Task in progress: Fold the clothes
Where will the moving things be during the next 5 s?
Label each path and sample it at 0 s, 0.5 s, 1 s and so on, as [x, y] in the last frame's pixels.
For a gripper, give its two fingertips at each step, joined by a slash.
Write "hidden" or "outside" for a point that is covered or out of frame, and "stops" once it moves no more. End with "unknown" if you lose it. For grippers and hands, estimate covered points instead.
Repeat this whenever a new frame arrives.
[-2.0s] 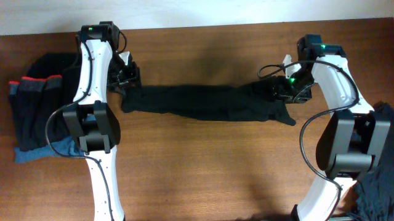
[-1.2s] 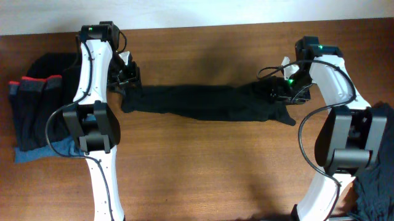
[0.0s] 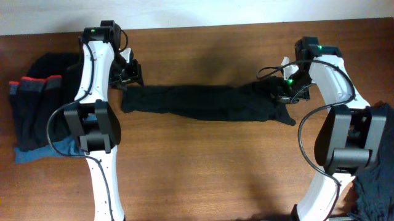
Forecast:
black shirt: [212, 102] [212, 102] [212, 102] [206, 82] [209, 75] [212, 102] [209, 131] [199, 110] [212, 62] [222, 67] [217, 85]
robot's left gripper: [129, 89]/[144, 84] [133, 94]/[148, 90] [140, 90]/[141, 90] [120, 36]/[120, 36] [94, 21]/[95, 21] [89, 63]/[89, 63] [62, 83]/[63, 83] [111, 46]/[111, 46] outside [124, 66]/[125, 66] [133, 103]/[133, 103]
robot's right gripper: [276, 103]/[278, 103] [277, 103]/[278, 103] [277, 103]/[277, 103] [300, 47]/[300, 47] [327, 30]/[327, 30] [343, 91]/[343, 91] [372, 106]/[372, 106] [313, 53]/[314, 53] outside [335, 86]/[336, 86] [331, 114]/[331, 114]

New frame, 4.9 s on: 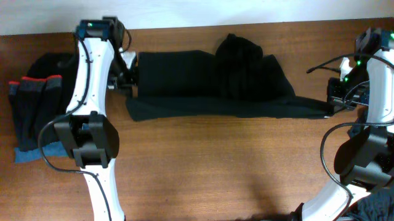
black shirt: [217, 85] [219, 88] [216, 95] [215, 99] [213, 101] [212, 101] [210, 98] [209, 95] stops
robot's left gripper: [131, 95]/[132, 95] [138, 107]/[138, 107] [146, 121]/[146, 121] [139, 140]/[139, 140] [136, 144]/[137, 144] [131, 144]/[132, 144] [135, 118]/[135, 118] [135, 110]/[135, 110] [131, 100]/[131, 100] [122, 103]/[137, 98] [127, 105]/[127, 105]
robot's right gripper: [333, 112]/[333, 112] [322, 121]/[323, 121] [300, 136]/[300, 136] [303, 155]/[303, 156] [305, 156]/[305, 156] [305, 152]/[305, 152] [298, 126]/[298, 126] [279, 97]/[279, 97] [284, 95]/[285, 95] [280, 98]/[288, 99] [285, 89]/[290, 90]

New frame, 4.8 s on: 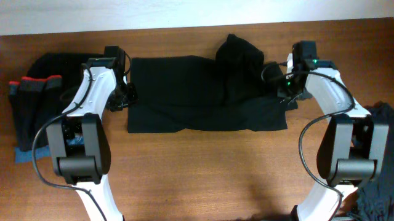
black shirt: [209, 91] [209, 91] [209, 91] [209, 91] [212, 92] [216, 92] stops
robot's left gripper: [122, 110]/[134, 106] [137, 107]/[137, 107] [144, 121]/[144, 121] [143, 124]/[144, 124] [142, 126]/[146, 126] stops
robot's right gripper: [281, 94]/[290, 95] [282, 97]/[284, 97] [277, 93]/[278, 93] [276, 84]/[277, 84] [288, 97]/[291, 97] [305, 101]/[310, 102] [304, 89]/[316, 92] [290, 104]/[304, 106] [281, 106]/[292, 107] [287, 95]/[287, 95] [288, 74]/[291, 74]

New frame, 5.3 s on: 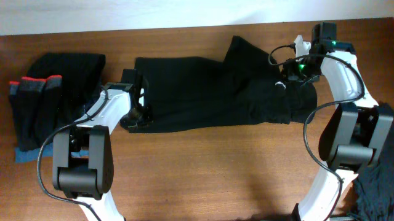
black shirt: [217, 90] [217, 90] [218, 92] [220, 98] [221, 102] [220, 104] [220, 104] [220, 104] [219, 105] [216, 110] [215, 113]
robot's left gripper: [142, 127]/[146, 127] [142, 127]/[146, 126] [141, 128]/[146, 128] [141, 128]/[146, 128] [139, 141]/[139, 141] [136, 154]/[136, 154] [136, 123]/[136, 123] [138, 110]/[138, 110] [139, 126]/[139, 126] [135, 136]/[135, 136] [130, 144]/[130, 144]
robot's right gripper: [281, 78]/[293, 78] [281, 96]/[294, 96] [277, 115]/[289, 115] [282, 134]/[294, 134] [285, 134]/[297, 135] stops

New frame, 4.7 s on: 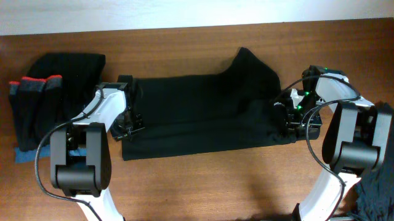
robot's right gripper: [287, 134]/[299, 135] [286, 126]/[298, 127] [298, 59]/[305, 59] [259, 72]/[261, 72] [257, 75]/[260, 75] [274, 64]/[277, 65] [262, 62]/[275, 65] [267, 68]/[269, 68] [268, 70]/[268, 70] [286, 48]/[286, 48] [283, 63]/[291, 66]

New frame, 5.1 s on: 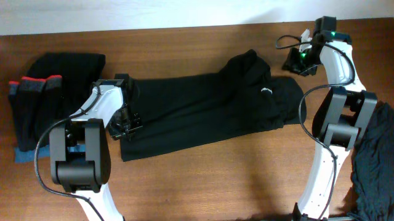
black shirt: [211, 107] [211, 107] [211, 108] [214, 110] [220, 113] [224, 115] stops
robot's left gripper: [130, 141]/[130, 141] [129, 139]/[129, 139] [129, 139]/[129, 139] [129, 138]/[129, 138] [129, 138]/[129, 138] [121, 114]/[126, 113] [116, 76]/[132, 71] [133, 74]/[148, 71] [137, 77]/[151, 75] [144, 77]/[146, 77] [145, 84]/[145, 84]
robot's right gripper: [283, 68]/[290, 70] [284, 74]/[291, 76] [272, 91]/[279, 91] [277, 120]/[284, 121] [296, 132]/[303, 133] [300, 127]/[307, 128] [299, 81]/[315, 84] [274, 44]/[295, 44] [271, 47]/[292, 47] [272, 50]/[291, 49] [274, 49]/[288, 48]

